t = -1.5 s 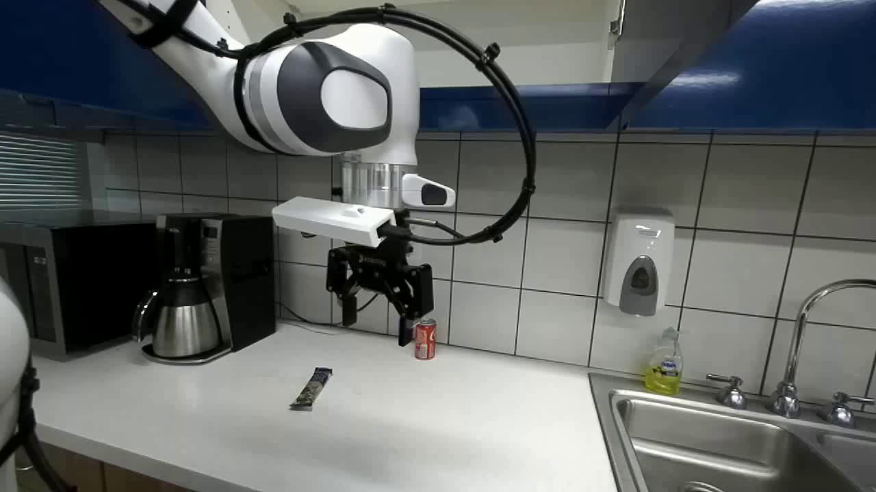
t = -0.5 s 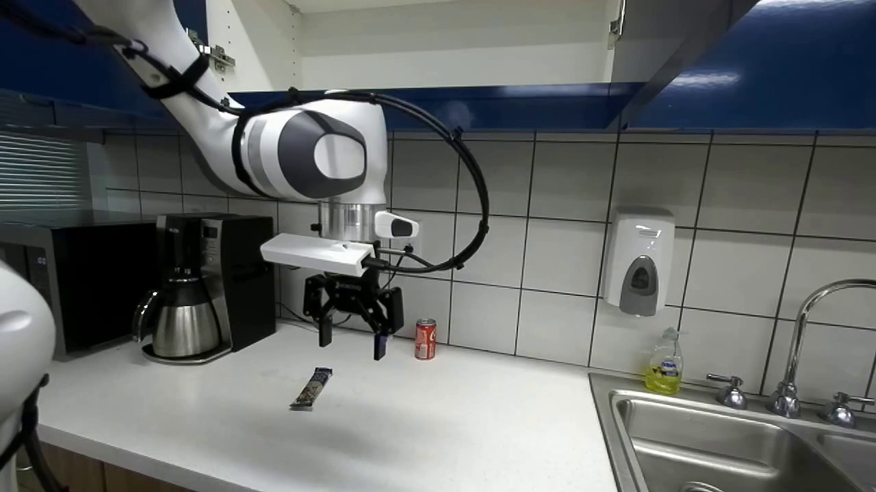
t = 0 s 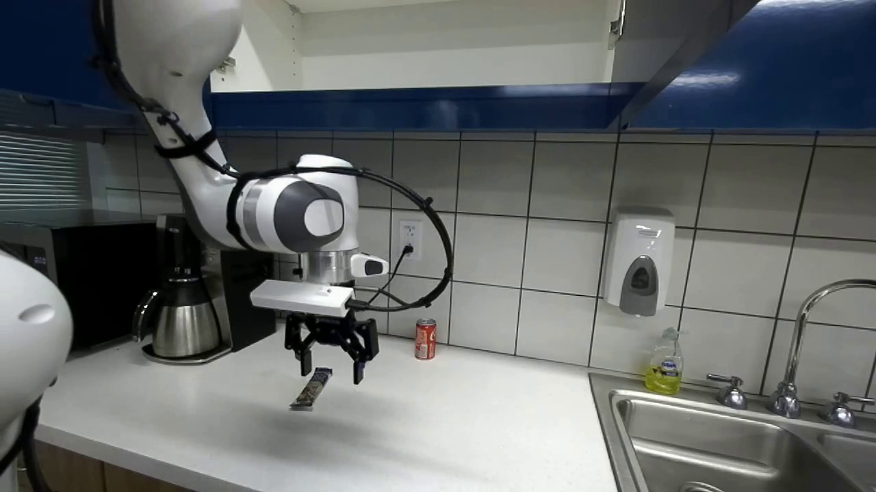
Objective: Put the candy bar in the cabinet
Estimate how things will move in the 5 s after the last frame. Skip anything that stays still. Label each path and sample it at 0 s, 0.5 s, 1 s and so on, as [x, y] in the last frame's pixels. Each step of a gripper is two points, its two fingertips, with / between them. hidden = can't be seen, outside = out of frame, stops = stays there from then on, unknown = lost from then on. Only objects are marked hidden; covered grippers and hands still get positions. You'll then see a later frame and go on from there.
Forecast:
gripper: [358, 380]/[309, 374] [354, 388]/[308, 385] [355, 389]/[311, 386] [358, 389]/[314, 386] [353, 386]/[309, 384] [341, 389]/[297, 388] [340, 389]/[298, 390] [336, 388]/[295, 391] [335, 388]/[295, 391] [335, 388]/[295, 391] [326, 391]/[307, 392]

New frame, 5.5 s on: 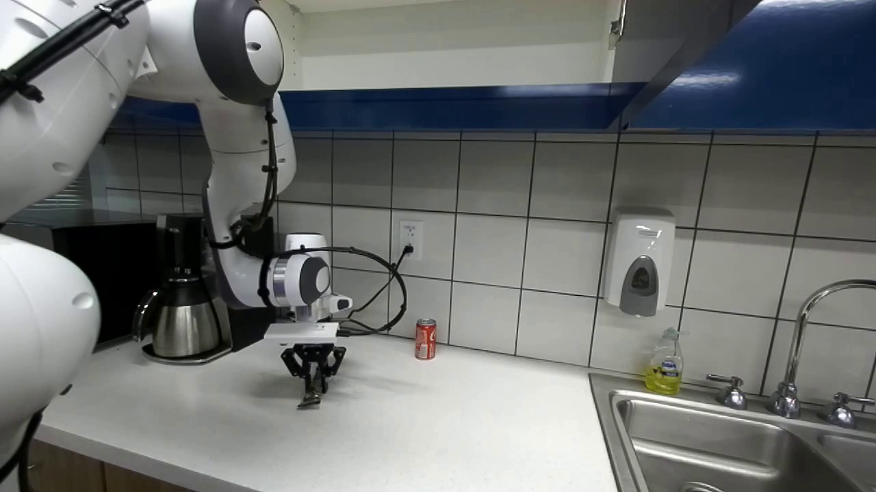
dark wrapped candy bar: [315, 387] [319, 387] [327, 373] [322, 369] [316, 362] [313, 335] [316, 280] [319, 211] [323, 127] [329, 61] [344, 51]
gripper: [324, 390]/[310, 391] [329, 390]/[315, 391] [336, 378]/[322, 379] [334, 371]/[319, 372] [330, 368]/[314, 367] [326, 347]/[310, 346] [330, 289]/[314, 287] [339, 206]/[323, 206] [342, 115]/[325, 116] [342, 61]/[326, 62] [357, 52]/[342, 53]

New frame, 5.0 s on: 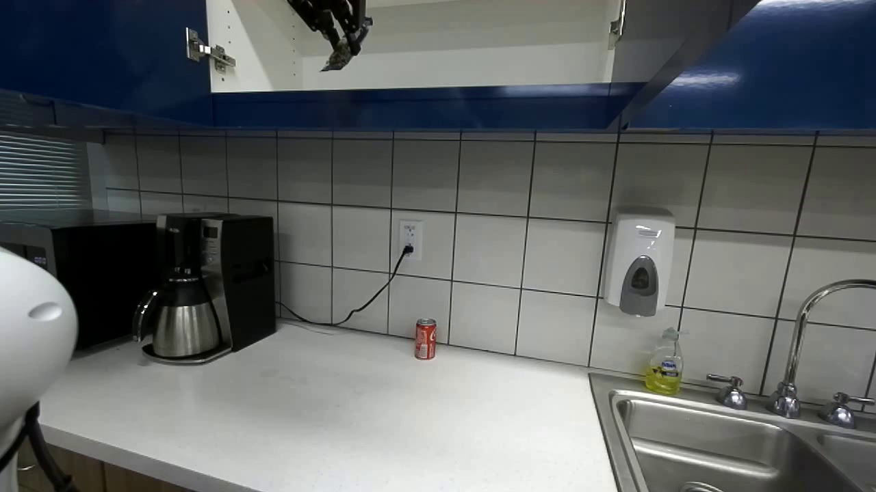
dark wrapped candy bar: [344, 51] [355, 61] [366, 72] [371, 74] [365, 86] stops
gripper: [357, 52]/[342, 53] [369, 63]/[355, 63] [377, 75]/[364, 75] [382, 73]/[370, 73] [396, 70]/[369, 70] [404, 70]/[371, 69] [400, 60]/[366, 60] [388, 52]/[349, 51] [369, 64]/[325, 61] [357, 134]/[312, 127] [350, 209]/[306, 200]

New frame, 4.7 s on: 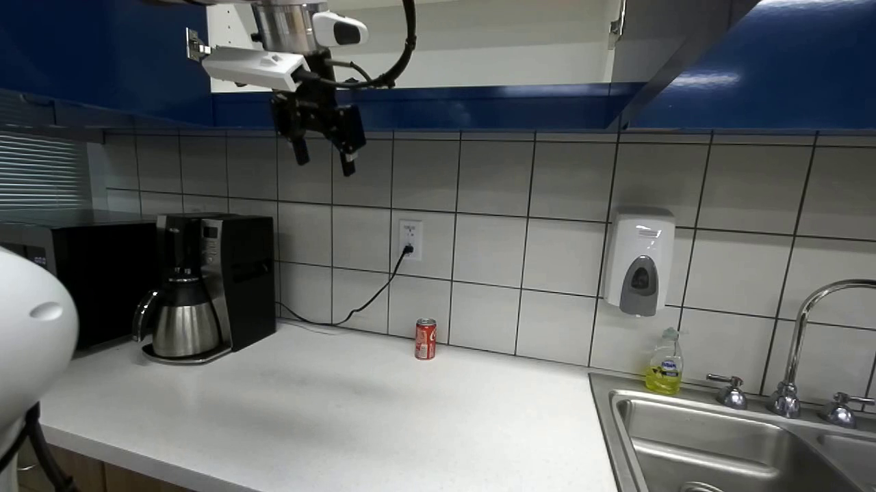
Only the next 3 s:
gripper: [351, 172]/[307, 163] [348, 240]/[305, 230] [342, 286]/[299, 276] [331, 313]/[288, 304] [316, 328]/[272, 322] [307, 337]/[262, 331] [306, 338]/[262, 332]

